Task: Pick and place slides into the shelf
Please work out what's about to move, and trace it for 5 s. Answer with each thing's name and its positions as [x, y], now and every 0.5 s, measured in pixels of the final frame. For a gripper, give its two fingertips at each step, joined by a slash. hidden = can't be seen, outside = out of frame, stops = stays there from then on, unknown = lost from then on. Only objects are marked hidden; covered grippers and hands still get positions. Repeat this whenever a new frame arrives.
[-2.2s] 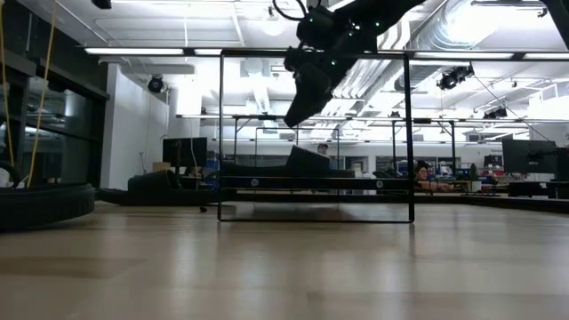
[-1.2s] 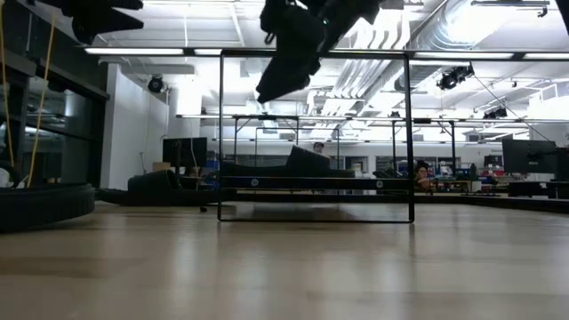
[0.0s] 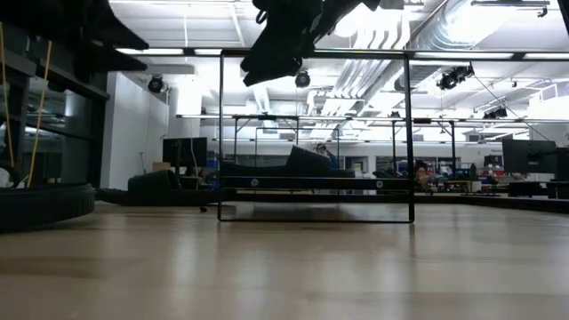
black slide sandal: [164, 190] [164, 190] [164, 190] [164, 190] [164, 190] [165, 190] [169, 190] [171, 190] [172, 190] [168, 181] [164, 164]
robot's left gripper: [147, 66]/[150, 50] [156, 102]/[163, 89] [150, 138]/[159, 124] [129, 169]/[140, 158] [133, 180]/[145, 169] [141, 184]/[152, 172] [148, 184]/[156, 176] [151, 181]/[151, 180] [151, 180]/[152, 179] [151, 171]/[151, 171] [143, 140]/[143, 140]
robot's right gripper: [243, 69]/[245, 84] [246, 69]/[247, 84] [247, 68]/[248, 84] [247, 68]/[248, 84] [245, 67]/[247, 83] [242, 64]/[244, 80] [242, 64]/[244, 80] [242, 64]/[244, 80] [254, 87]/[258, 95] [259, 94]/[264, 101] [264, 98]/[269, 105]

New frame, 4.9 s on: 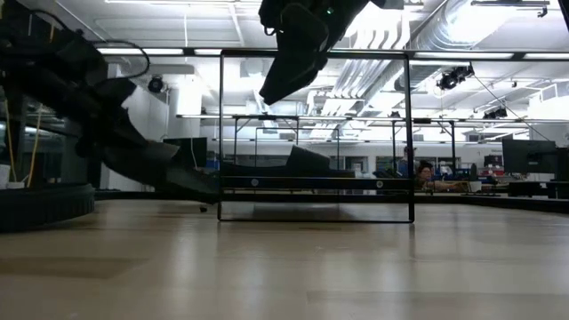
black slide sandal: [164, 172] [164, 132] [169, 104] [174, 90] [186, 82] [208, 84] [240, 99] [271, 114] [281, 128] [285, 144] [289, 156]
robot's left gripper: [148, 147]/[148, 147] [141, 108]/[141, 108] [142, 78]/[142, 78] [142, 76]/[142, 76] [154, 66]/[154, 66] [178, 65]/[178, 65] [209, 79]/[209, 79] [238, 88]/[238, 88] [256, 107]/[256, 107] [257, 118]/[257, 118] [258, 131]/[258, 131]
robot's right gripper: [262, 96]/[267, 103] [268, 102]/[272, 107] [275, 108]/[280, 109] [294, 115]/[301, 110] [298, 106]/[304, 105] [351, 90]/[358, 95] [357, 77]/[363, 83] stops

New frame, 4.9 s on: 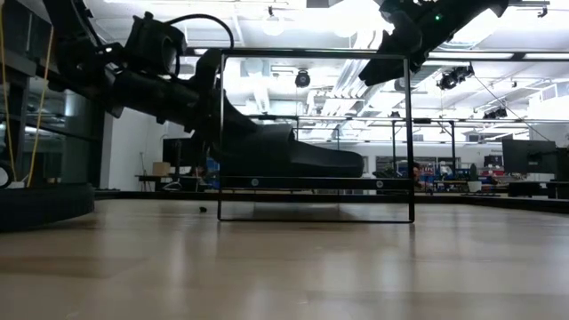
robot's left gripper: [258, 131]/[258, 131] [256, 137]/[258, 131] [253, 143]/[259, 130] [253, 144]/[261, 128] [255, 147]/[264, 136] [256, 149]/[264, 134] [263, 143]/[270, 124] [255, 151]/[263, 141] [255, 150]/[264, 141] [244, 131]/[252, 121] [251, 124]/[259, 115]

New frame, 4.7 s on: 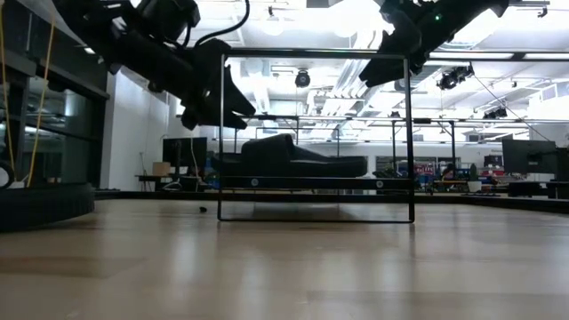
black slide sandal: [289, 160] [290, 161] [292, 162] [306, 160] stops
black metal shelf: [316, 136] [317, 136] [318, 136] [344, 136] [349, 136] stops
black slide sandal: [289, 166] [290, 166] [291, 166] [302, 166] stops
robot's left gripper: [247, 125]/[255, 114] [256, 136]/[264, 128] [262, 153]/[271, 146] [276, 151]/[286, 145] [251, 134]/[261, 131] [235, 114]/[244, 109] [206, 78]/[203, 61] [168, 81]/[154, 56] [119, 81]/[85, 49] [54, 117]/outside outside
robot's right gripper: [359, 80]/[366, 86] [359, 80]/[366, 86] [359, 80]/[366, 86] [360, 82]/[367, 88] [362, 84]/[369, 90] [359, 79]/[365, 87] [359, 76]/[364, 86] [358, 74]/[362, 85] [358, 74]/[362, 85] [364, 94]/[364, 106] [361, 100]/[359, 113]

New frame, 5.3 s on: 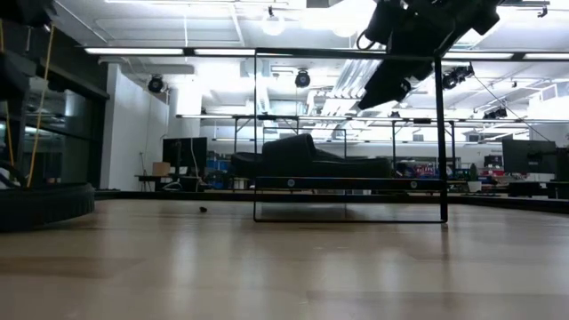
black slide sandal: [31, 205] [31, 205] [21, 204] [7, 192] [12, 157] [25, 111] [44, 50] [107, 55] [156, 55] [188, 52] [196, 48]
robot's left gripper: outside outside outside outside outside outside outside [90, 17]/[90, 17] [141, 22]/[141, 22] [178, 16]/[178, 16] [185, 13]/[185, 13]
robot's right gripper: [365, 92]/[360, 108] [363, 82]/[356, 100] [363, 82]/[356, 100] [363, 82]/[356, 100] [361, 83]/[356, 101] [340, 59]/[339, 81] [324, 33]/[324, 60] [296, 28]/[300, 56] [286, 17]/[288, 47] [284, 3]/[286, 36] outside/[285, 23]

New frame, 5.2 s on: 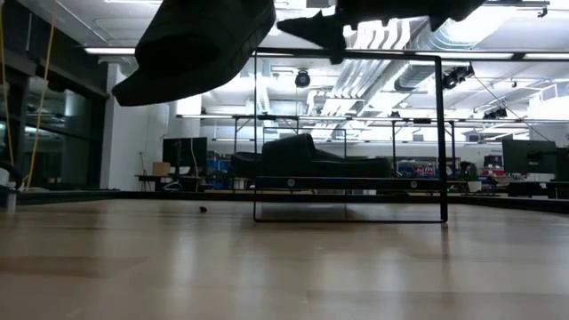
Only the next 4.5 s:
black slide sandal: [196, 47] [187, 50] [178, 50] [190, 68] [203, 73] [232, 35] [269, 16] [304, 25] [329, 28] [316, 13]
robot's left gripper: [188, 10]/[188, 10] [178, 14]/[177, 14] [175, 15]/[175, 15] [166, 29]/[155, 19] [171, 41]/[148, 29] [200, 3]/outside [207, 21]/[208, 11] [201, 59]/[203, 50] [208, 44]/[209, 37] [217, 19]/[210, 16]
robot's right gripper: outside/[278, 25] [226, 5]/[233, 38] [231, 25]/[233, 36] [234, 33]/[234, 38] [240, 49]/[240, 52] [259, 15]/[259, 18] outside [373, 1]/[372, 5] [374, 23]/[374, 27] [365, 8]/[365, 13]

